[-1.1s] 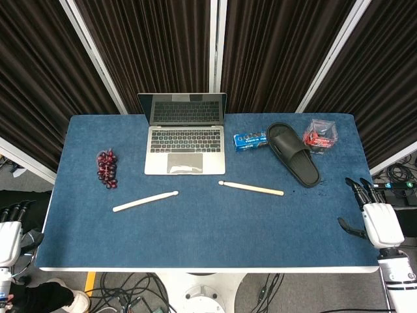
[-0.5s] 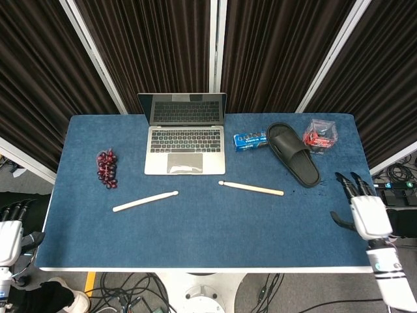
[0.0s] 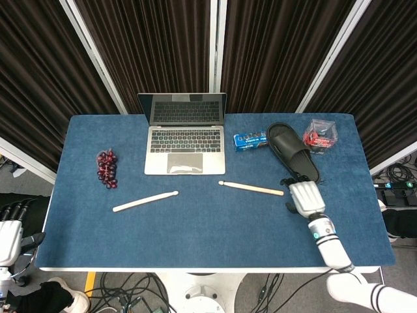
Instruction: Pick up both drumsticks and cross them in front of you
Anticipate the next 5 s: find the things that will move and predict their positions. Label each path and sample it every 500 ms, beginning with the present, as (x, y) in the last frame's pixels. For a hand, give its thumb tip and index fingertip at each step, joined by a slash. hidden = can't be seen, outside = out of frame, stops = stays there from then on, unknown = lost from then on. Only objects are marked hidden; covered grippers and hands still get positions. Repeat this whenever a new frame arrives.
pale wooden drumstick: (251, 188) (251, 188) (251, 188) (251, 187) (250, 186) (259, 171) (276, 155) (277, 159) (278, 161) stops
left robot hand: (44, 233)/(33, 199) (43, 234)/(33, 201) (42, 234)/(33, 201) (44, 233)/(34, 200) (52, 227)/(39, 197) (87, 212)/(89, 186) (119, 208)/(123, 193) (123, 206)/(130, 194) (120, 208)/(125, 197) (120, 208)/(124, 199) (121, 209)/(124, 201)
right robot hand: (287, 203)/(281, 182) (277, 197)/(271, 181) (273, 194)/(268, 182) (272, 193)/(266, 182) (271, 191)/(265, 181) (282, 179)/(277, 167) (304, 166)/(298, 153) (304, 170)/(298, 157) (304, 172)/(299, 159) stops

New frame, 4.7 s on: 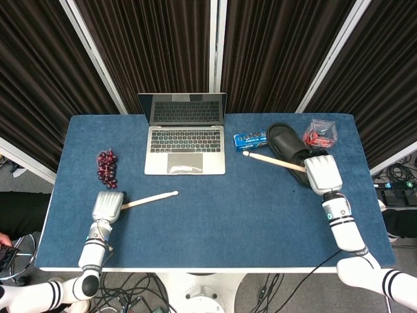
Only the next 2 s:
pale wooden drumstick: (145, 201) (145, 197) (151, 190) (170, 191) (192, 194)
pale wooden drumstick: (279, 162) (280, 164) (260, 182) (232, 197) (209, 203)
left robot hand: (121, 208)/(124, 200) (121, 209)/(124, 202) (129, 209)/(131, 200) (148, 209)/(150, 200) (167, 211)/(170, 201)
right robot hand: (304, 173)/(299, 160) (305, 175)/(300, 162) (282, 192)/(278, 181) (252, 206)/(249, 196) (230, 211)/(227, 202)

